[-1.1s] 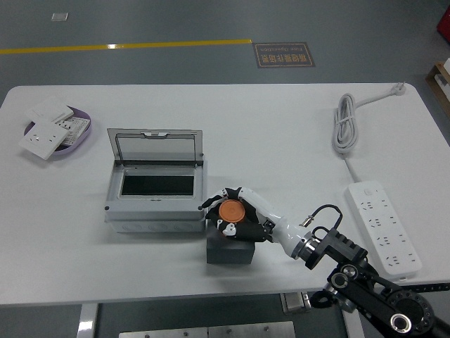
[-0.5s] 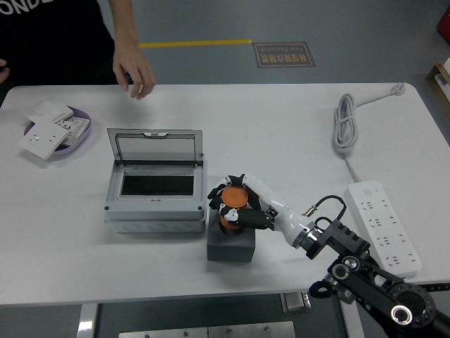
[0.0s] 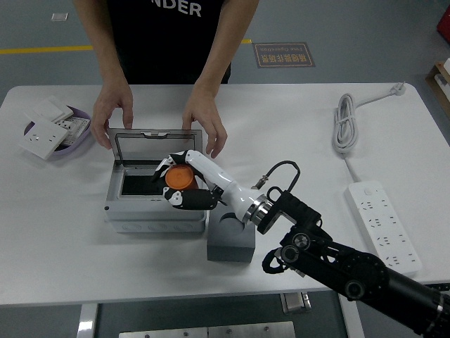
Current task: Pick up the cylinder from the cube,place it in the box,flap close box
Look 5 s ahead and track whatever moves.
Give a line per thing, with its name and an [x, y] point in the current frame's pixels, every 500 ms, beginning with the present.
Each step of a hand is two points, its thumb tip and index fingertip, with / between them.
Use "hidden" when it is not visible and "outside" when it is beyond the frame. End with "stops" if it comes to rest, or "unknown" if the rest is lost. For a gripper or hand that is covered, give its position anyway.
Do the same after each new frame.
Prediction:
orange cylinder: [183, 180] [163, 177] [169, 182] [176, 186] [174, 186] [170, 188] [167, 189] stops
transparent hinged box lid: [156, 146] [156, 146] [156, 146] [156, 146] [156, 146] [156, 146] [156, 146] [156, 148] [155, 151] [155, 173] [156, 184]
white and black robot hand: [164, 191]/[152, 180] [137, 190]/[127, 180] [145, 192]/[137, 183] [153, 196]/[144, 186] [141, 193]/[132, 177] [118, 188]/[113, 163] [123, 154]/[122, 130] [132, 140]/[132, 117] [143, 153]/[141, 131] [144, 180]/[141, 158] [155, 184]/[151, 164]
human hand on the left: [129, 129]/[110, 147] [137, 130]/[113, 157] [136, 131]/[113, 160] [136, 131]/[113, 161] [136, 131]/[113, 161] [136, 131]/[113, 160] [135, 130]/[113, 162] [136, 131]/[113, 162] [136, 136]/[113, 162] [134, 142]/[112, 169] [116, 125]/[95, 156]
human hand on the right: [186, 131]/[208, 153] [186, 132]/[206, 159] [188, 132]/[207, 161] [188, 132]/[206, 163] [188, 132]/[207, 163] [188, 132]/[207, 163] [188, 132]/[207, 166] [188, 132]/[207, 167] [187, 136]/[207, 167] [187, 140]/[210, 158] [174, 135]/[196, 146]

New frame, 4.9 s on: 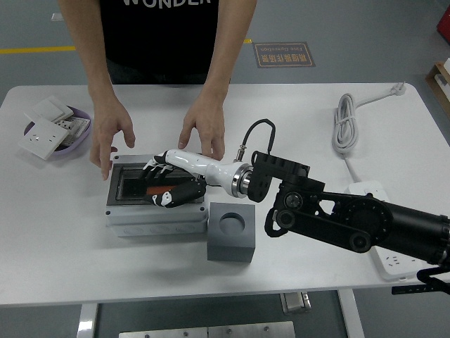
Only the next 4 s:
white and black robot hand: [144, 199]/[140, 177] [196, 127]/[194, 111] [224, 124]/[223, 109] [238, 113]/[236, 98] [254, 105]/[252, 90] [272, 77]/[271, 63] [279, 70]/[279, 55] [283, 75]/[283, 60] [286, 75]/[287, 61]
human hand on the left: [131, 146]/[105, 179] [56, 42]/[55, 64] outside outside outside outside outside outside outside
human hand on the right: [181, 148]/[207, 160] [149, 83]/[155, 90] outside outside outside outside outside outside outside

